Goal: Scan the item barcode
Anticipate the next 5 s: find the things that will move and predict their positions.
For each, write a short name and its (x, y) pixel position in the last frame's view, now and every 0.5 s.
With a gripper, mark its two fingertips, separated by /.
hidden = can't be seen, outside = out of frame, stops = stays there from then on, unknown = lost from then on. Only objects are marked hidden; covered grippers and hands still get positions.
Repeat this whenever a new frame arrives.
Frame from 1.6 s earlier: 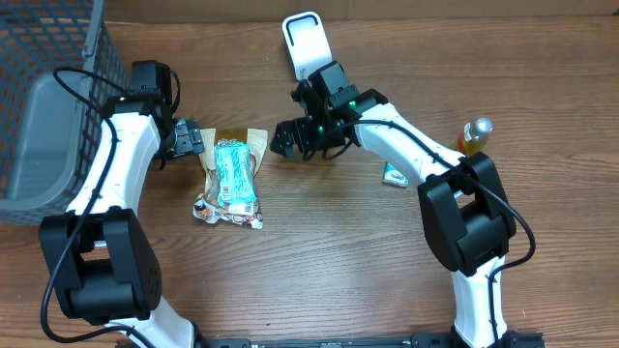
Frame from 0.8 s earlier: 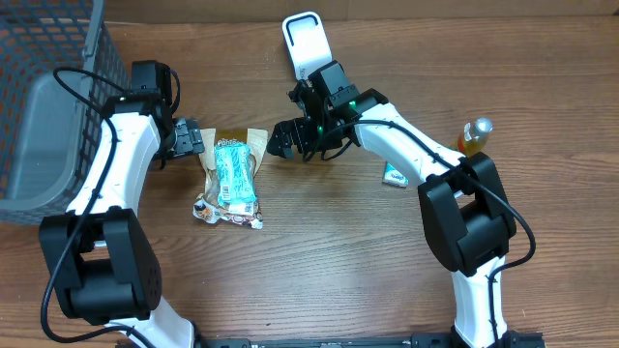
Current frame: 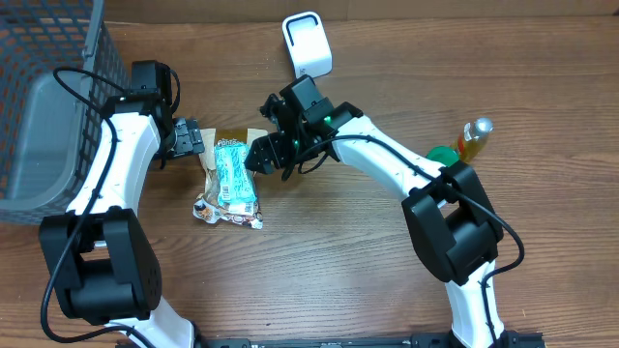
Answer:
teal packet: (235, 173) (235, 173) (235, 173) (235, 173) (235, 173) (235, 173) (240, 171) (247, 169) (255, 166) (279, 168) (312, 172)
robot's right gripper: (252, 165)/(278, 156) (238, 169)/(258, 161) (233, 173)/(251, 167) (238, 168)/(251, 163) (239, 168)/(251, 164) (239, 168)/(251, 164) (241, 169)/(252, 165) (245, 169)/(245, 169) (260, 159)/(261, 159) (302, 155)/(302, 155) (322, 166)/(323, 166)

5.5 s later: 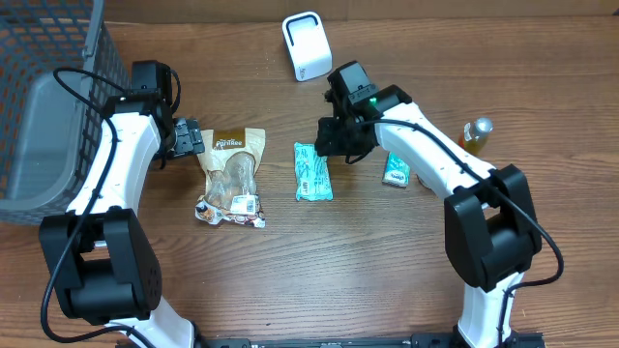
robot's right gripper: (319, 149)/(331, 149) (312, 167)/(312, 167) (306, 176)/(306, 176) (322, 164)/(322, 164) (315, 175)/(315, 175) (302, 177)/(302, 177) (300, 183)/(300, 183) (301, 157)/(301, 157) (302, 150)/(302, 150) (303, 158)/(303, 158) (300, 134)/(300, 134)

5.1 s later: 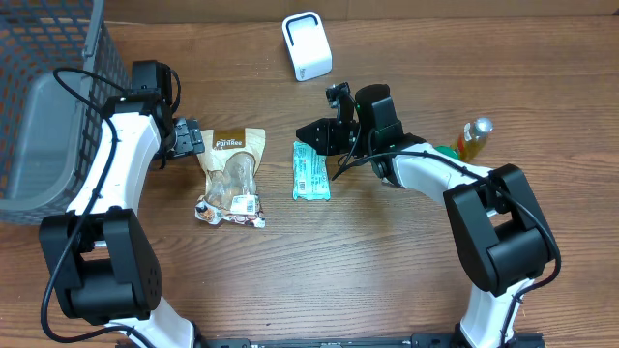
robot's right gripper: (301, 134)/(301, 134) (305, 148)/(305, 148) (300, 139)/(300, 139) (311, 153)/(319, 153) (320, 140)/(359, 139) stops

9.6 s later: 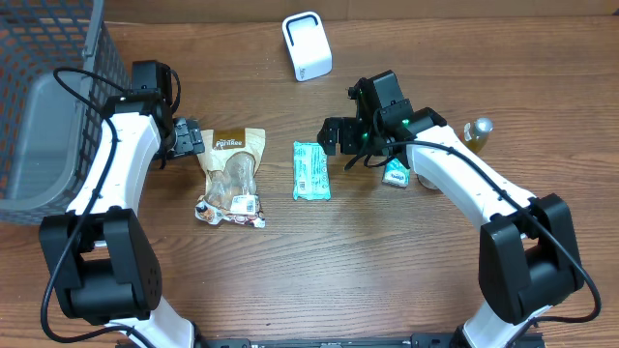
robot's left gripper: (143, 158)/(190, 147) (143, 158)/(190, 147) (146, 154)/(192, 142) (233, 141)/(233, 140) (287, 157)/(287, 157) (288, 160)/(289, 160) (297, 170)/(297, 170) (295, 169)/(296, 169) (295, 170)/(295, 170) (293, 170)/(294, 169) (300, 182)/(301, 182)
robot's right gripper: (322, 140)/(361, 139) (322, 140)/(361, 139) (322, 140)/(361, 139) (321, 140)/(360, 140) (318, 153)/(355, 152) (315, 142)/(345, 141) (314, 143)/(335, 142) (316, 152)/(332, 152) (317, 159)/(330, 160) (315, 161)/(328, 163) (306, 136)/(324, 138)

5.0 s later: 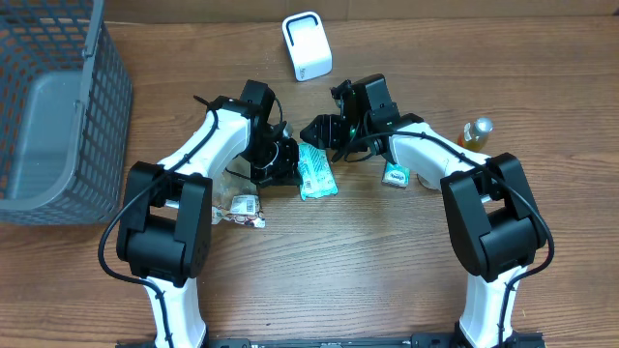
teal packet: (314, 170) (314, 170) (313, 169) (307, 166) (305, 166) (304, 165) (304, 165) (299, 167) (298, 167) (298, 167) (304, 169)
robot's left gripper: (300, 182)/(301, 182) (308, 179)/(308, 179) (309, 183)/(309, 183) (297, 177)/(297, 177) (295, 177)/(295, 177) (294, 177)/(294, 177) (294, 177)/(294, 177) (283, 172)/(283, 172) (285, 165)/(286, 165) (286, 181)/(286, 181) (287, 174)/(287, 174)
robot's right gripper: (306, 136)/(324, 138) (309, 136)/(323, 137) (324, 132)/(326, 132) (316, 138)/(316, 138) (304, 146)/(304, 146) (312, 146)/(312, 146) (317, 156)/(317, 156) (319, 168)/(321, 169) (309, 139)/(317, 138) (310, 141)/(314, 141) (324, 159)/(325, 159)

